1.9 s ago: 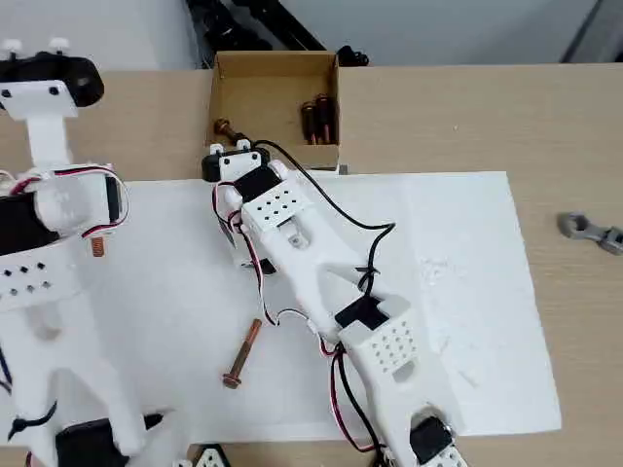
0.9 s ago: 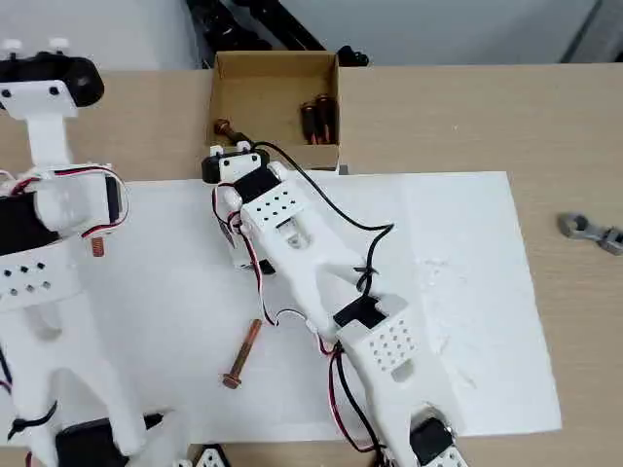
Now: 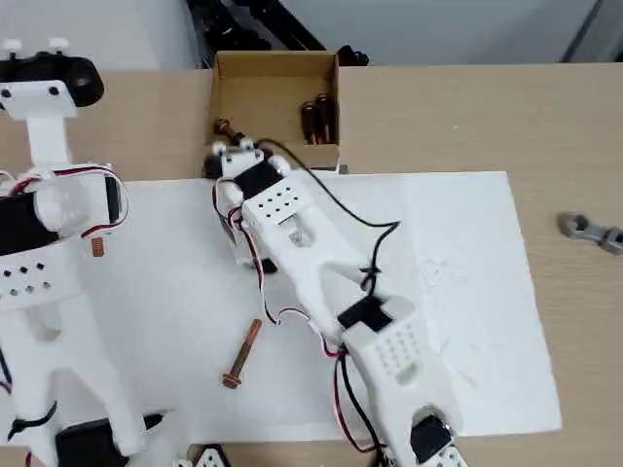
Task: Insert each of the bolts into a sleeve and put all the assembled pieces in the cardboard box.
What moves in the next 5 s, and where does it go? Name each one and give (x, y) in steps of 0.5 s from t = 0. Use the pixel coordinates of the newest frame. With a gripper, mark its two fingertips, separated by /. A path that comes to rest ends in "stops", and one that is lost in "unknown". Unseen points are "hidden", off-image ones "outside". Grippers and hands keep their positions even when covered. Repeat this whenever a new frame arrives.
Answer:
copper flange bolt: (95, 218) (112, 206) (153, 175) (182, 141) (213, 130) (227, 119) (239, 116) (256, 123) (270, 132) (286, 142) (298, 153)
black sleeve: hidden hidden (315, 209) (372, 255) (359, 238) (322, 218) (303, 216) stops
left gripper: (88, 206)/(102, 206) (104, 193)/(119, 193) (145, 161)/(161, 161) (172, 125)/(190, 126) (203, 112)/(223, 114) (215, 100)/(237, 103) (227, 97)/(249, 99) (244, 107)/(268, 110) (260, 118)/(284, 120) (275, 129)/(301, 130) (288, 139)/(313, 141)
right gripper: (233, 218)/(249, 212) (249, 204)/(269, 197) (303, 226)/(330, 215) (359, 267)/(385, 261) (345, 245)/(372, 237) (309, 224)/(335, 212) (291, 223)/(317, 210) stops

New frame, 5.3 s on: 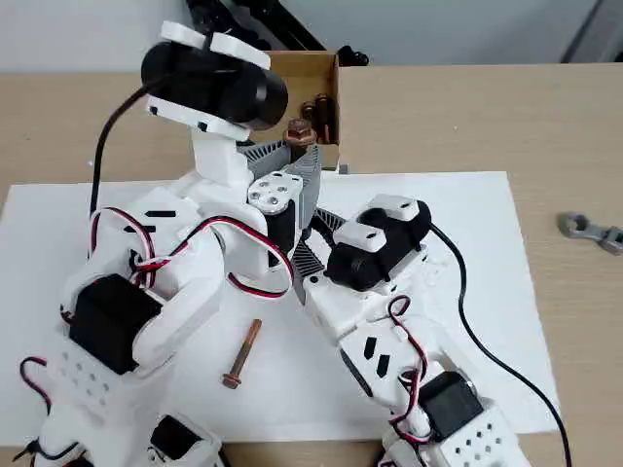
copper flange bolt: (299, 161) (306, 158) (302, 154) (298, 150) (294, 146) (305, 156) (300, 171) (301, 197) (304, 211) (307, 136) hidden
black sleeve: (302, 219) (302, 219) (302, 219) (302, 219) (302, 219) (302, 219) (302, 219) hidden hidden (307, 138) (294, 119)
left gripper: (288, 146)/(312, 149) (294, 143)/(318, 147) (290, 139)/(314, 142) (286, 135)/(311, 137) (282, 131)/(307, 132) (294, 142)/(318, 144) (290, 157)/(314, 160) (287, 173)/(324, 179) (280, 175)/(328, 189) (191, 140)/(207, 141) (177, 167)/(193, 167)
right gripper: (288, 223)/(314, 211) (288, 223)/(315, 211) (288, 223)/(315, 211) (287, 223)/(314, 211) (287, 223)/(313, 211) (289, 223)/(316, 211) (287, 223)/(315, 211) (289, 224)/(316, 212) (294, 226)/(318, 216) (291, 143)/(316, 134) (282, 126)/(304, 118)

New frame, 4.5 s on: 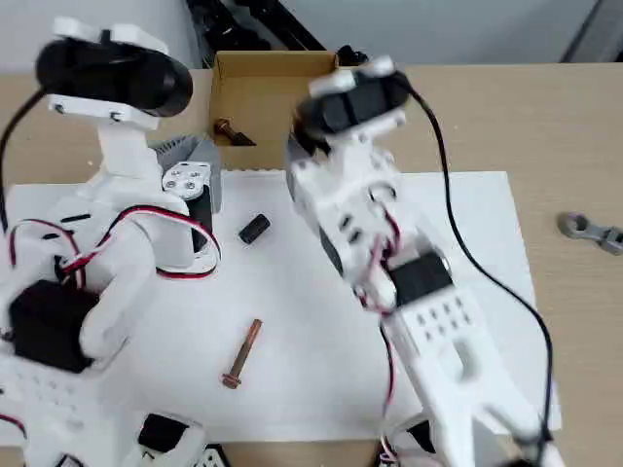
copper flange bolt: (307, 136) hidden hidden hidden (259, 129) (257, 131) stops
black sleeve: (307, 138) (294, 119) (282, 99) (291, 101) (268, 125) (259, 133) stops
copper flange bolt: (242, 354) (242, 354) (242, 354) (242, 354) (242, 354) (242, 354) (242, 354) (242, 354) (238, 353) (235, 351) (229, 346)
left gripper: (191, 140)/(207, 141) (177, 167)/(193, 167) (163, 193)/(178, 193) (164, 199)/(179, 199) (173, 233)/(188, 234) (189, 267)/(207, 275) (206, 299)/(228, 315) (222, 330)/(244, 345) (229, 344)/(248, 356) (228, 345)/(245, 356) (223, 342)/(239, 352)
right gripper: (291, 143)/(316, 134) (282, 126)/(304, 118) (273, 109)/(292, 102) (282, 112)/(302, 105) (288, 116)/(315, 109) (299, 110)/(327, 104) (311, 101)/(340, 96) stops

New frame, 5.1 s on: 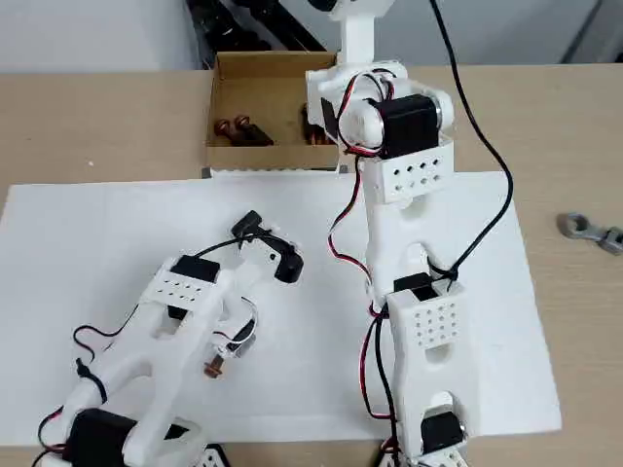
copper flange bolt: (227, 344) (218, 339) (223, 310) hidden hidden hidden (190, 295) (190, 298) (190, 300) (193, 295) (196, 291)
left gripper: (221, 341)/(237, 350) (215, 332)/(230, 344) (213, 313)/(228, 324) (199, 295)/(213, 304) (184, 277)/(198, 284) (177, 276)/(190, 284) (179, 292)/(194, 305) (179, 293)/(201, 312) (180, 294)/(206, 317) (183, 291)/(204, 309) (186, 289)/(203, 301)
right gripper: (312, 98)/(342, 93) (312, 98)/(342, 93) (312, 98)/(342, 93) (312, 98)/(342, 93) (312, 98)/(342, 93) (312, 98)/(342, 93) (305, 102)/(334, 96) (286, 111)/(315, 104) (272, 117)/(300, 109) (274, 114)/(302, 107) (275, 112)/(304, 104)

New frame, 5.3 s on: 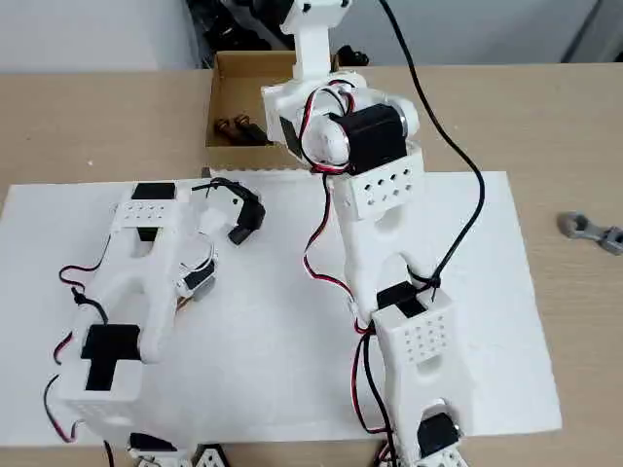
copper flange bolt: (198, 288) (128, 260) (59, 233) (28, 244) hidden hidden hidden hidden hidden hidden hidden
left gripper: (188, 287)/(201, 297) (117, 256)/(133, 262) (47, 226)/(65, 226) (16, 234)/(37, 232) (28, 280)/(49, 274) (16, 305)/(37, 298) (16, 305)/(37, 298) (18, 302)/(39, 295) stops
right gripper: (276, 110)/(306, 102) (267, 134)/(295, 129) (258, 158)/(285, 156) (240, 189)/(268, 190) (228, 207)/(256, 213) (217, 216)/(252, 224) (218, 229)/(255, 234) (218, 229)/(255, 234) (218, 230)/(255, 234) (223, 232)/(253, 234) (227, 233)/(249, 233)

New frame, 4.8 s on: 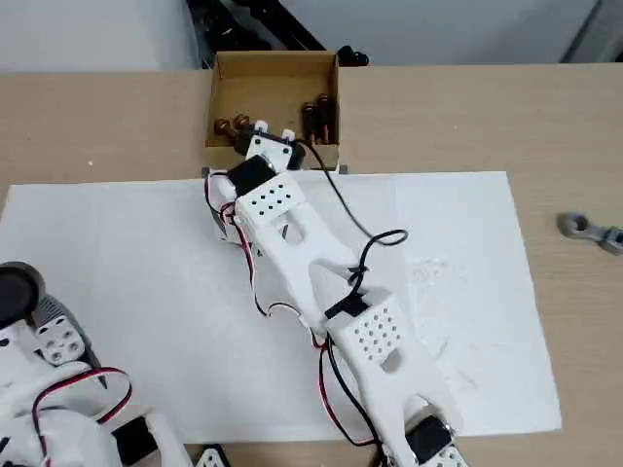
right gripper: (227, 233)/(251, 233) (224, 224)/(250, 226) (217, 221)/(250, 225) (214, 231)/(248, 235) (218, 232)/(249, 236) (225, 231)/(250, 238) (227, 232)/(248, 238) (226, 235)/(246, 236) (225, 237)/(245, 234) (226, 240)/(245, 234) (228, 243)/(246, 235)

